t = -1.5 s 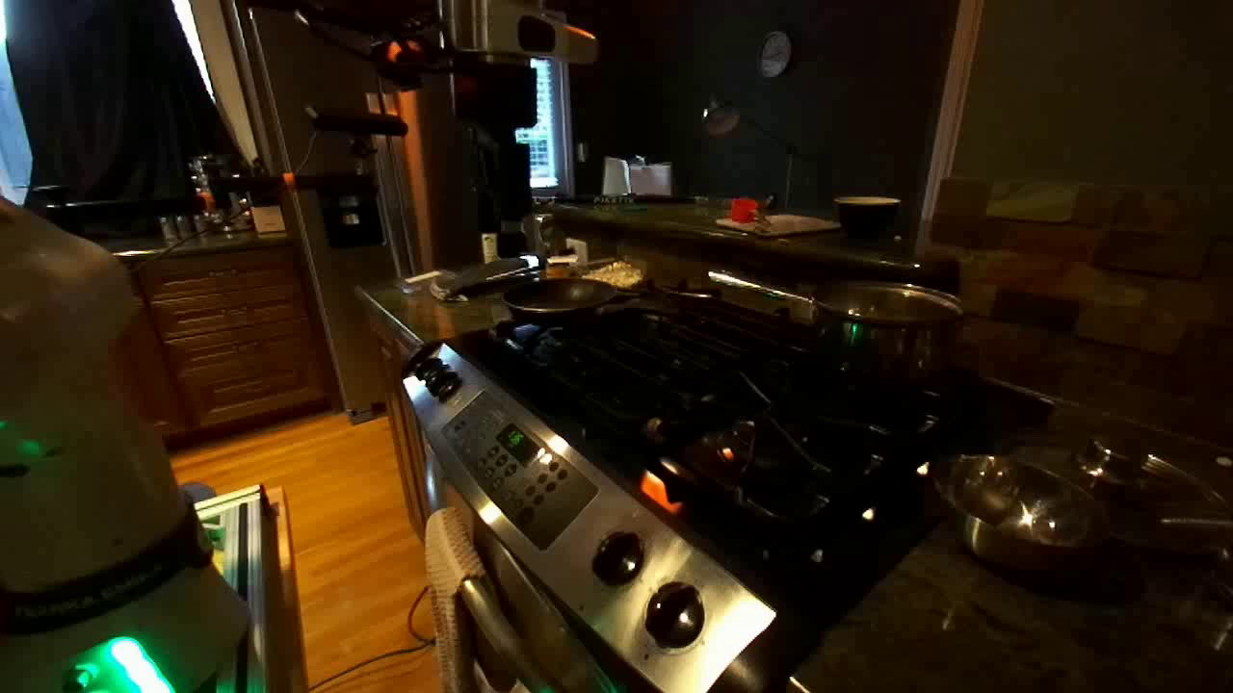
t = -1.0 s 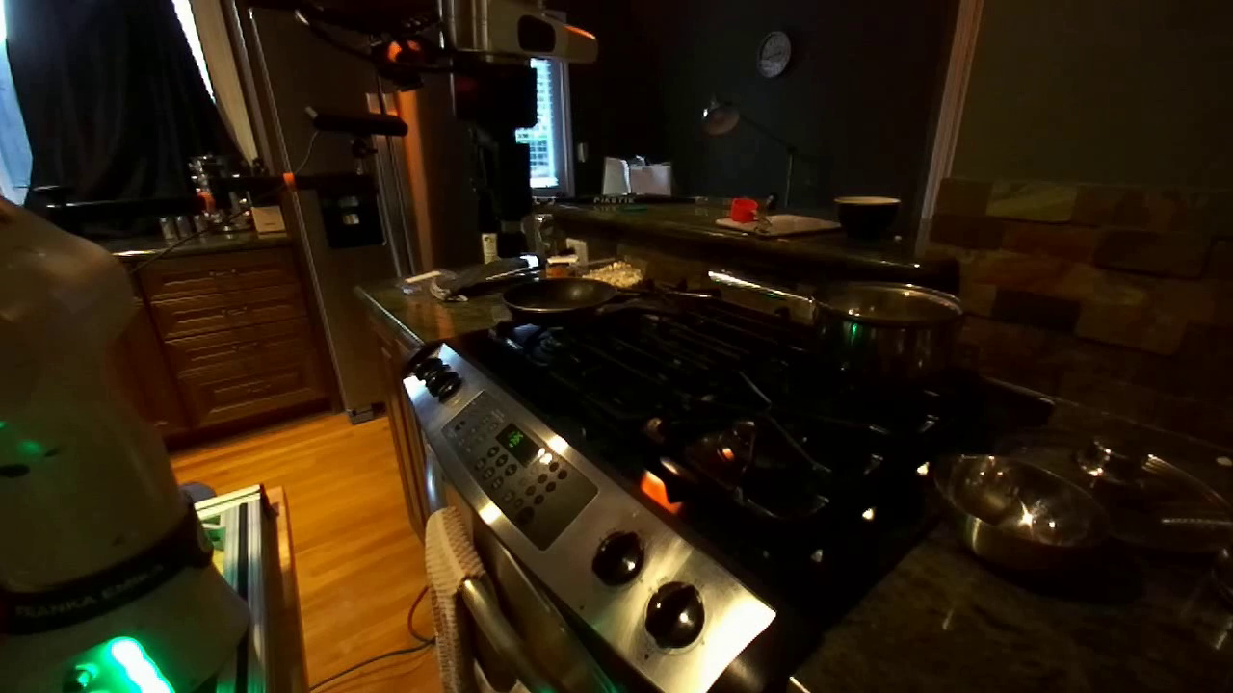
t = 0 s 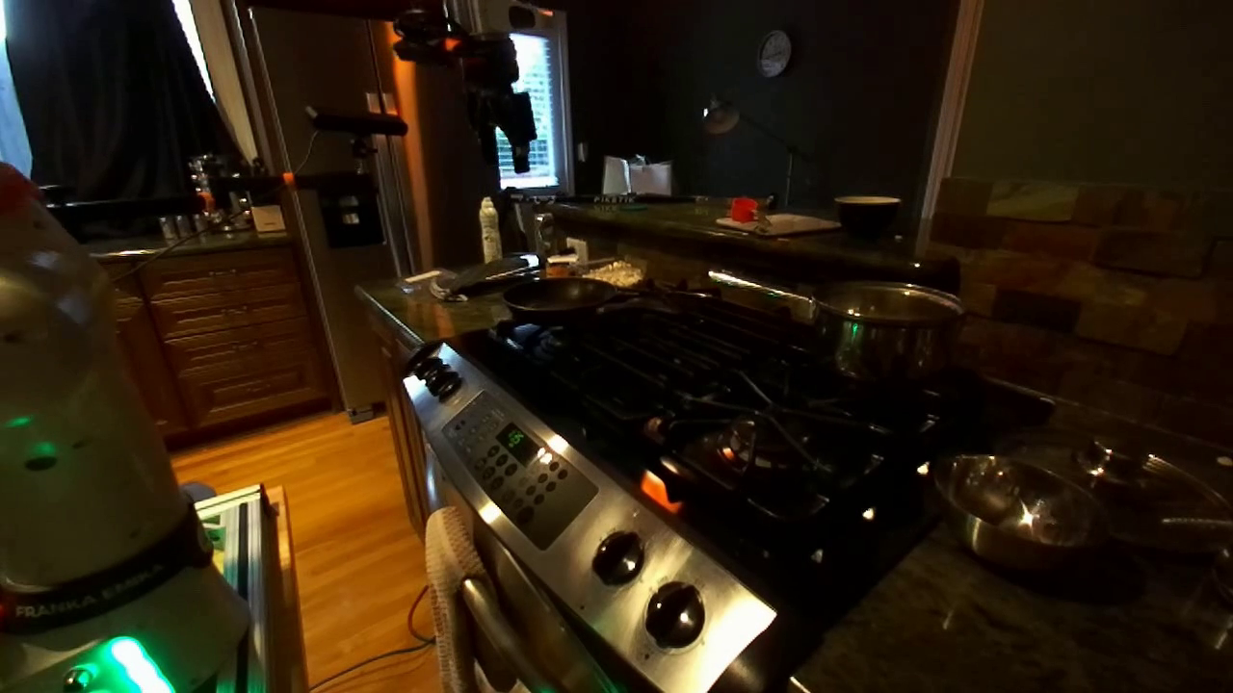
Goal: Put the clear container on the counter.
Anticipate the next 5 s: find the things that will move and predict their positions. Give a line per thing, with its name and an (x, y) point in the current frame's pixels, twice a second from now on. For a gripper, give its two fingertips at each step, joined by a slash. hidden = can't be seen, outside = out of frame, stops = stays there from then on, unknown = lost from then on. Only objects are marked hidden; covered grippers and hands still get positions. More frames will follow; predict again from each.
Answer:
gripper: (523, 172)/(493, 164) (551, 203)/(533, 192) (550, 211)/(535, 200) (551, 210)/(535, 198) (557, 230)/(542, 216) (587, 256)/(577, 239) (591, 271)/(584, 254) (603, 283)/(598, 265) (608, 288)/(607, 278) (601, 273)/(601, 272) (600, 264)/(599, 264)

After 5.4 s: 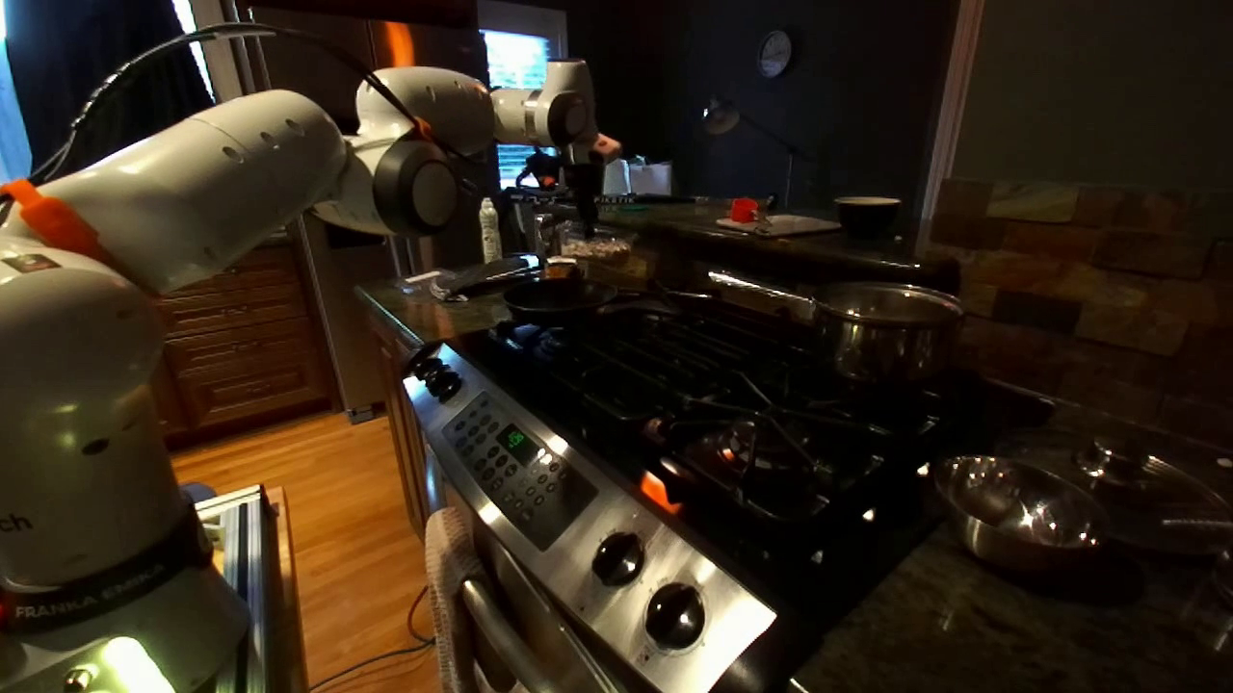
clear plastic container with food: (595, 241) (603, 205) (622, 174) (635, 159) (634, 158) (646, 163) (723, 169) (759, 183) (788, 198) (800, 209) (809, 219)
gripper: (590, 235)/(590, 235) (593, 202)/(593, 201) (621, 165)/(621, 164) (633, 152)/(632, 151) (630, 152)/(629, 151) (640, 155)/(640, 154) (708, 158)/(708, 157) (755, 163)/(755, 162) (767, 181)/(767, 180) (772, 191)/(773, 190) (779, 212)/(780, 210)

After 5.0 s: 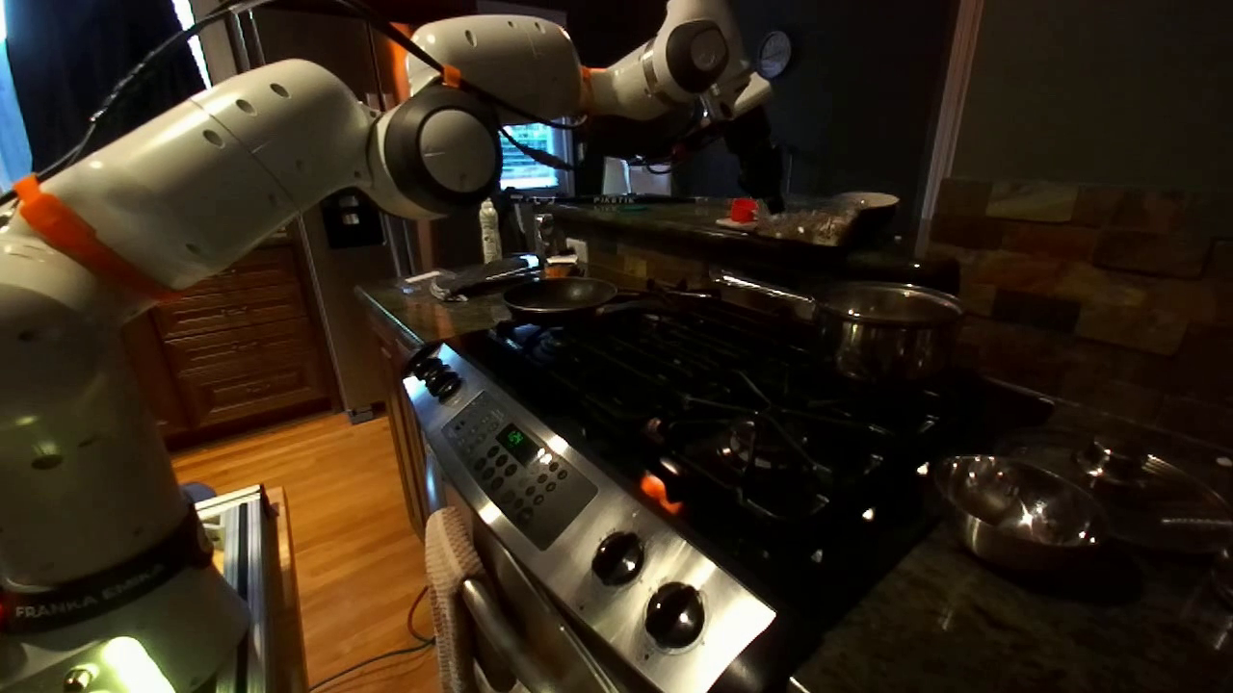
clear plastic container with food: (809, 219) (812, 221) (815, 223) (822, 221) (834, 219) (836, 219) (837, 219) (838, 219) (830, 216) stops
gripper: (779, 212)/(780, 210) (780, 218)/(781, 217) (778, 215)/(779, 214) (781, 215)/(782, 213) (787, 217)/(788, 215) (795, 215)/(796, 213) (792, 219)/(797, 209) (781, 224)/(795, 194) (778, 194)/(780, 153) (767, 199)/(764, 161) (744, 169)/(740, 141)

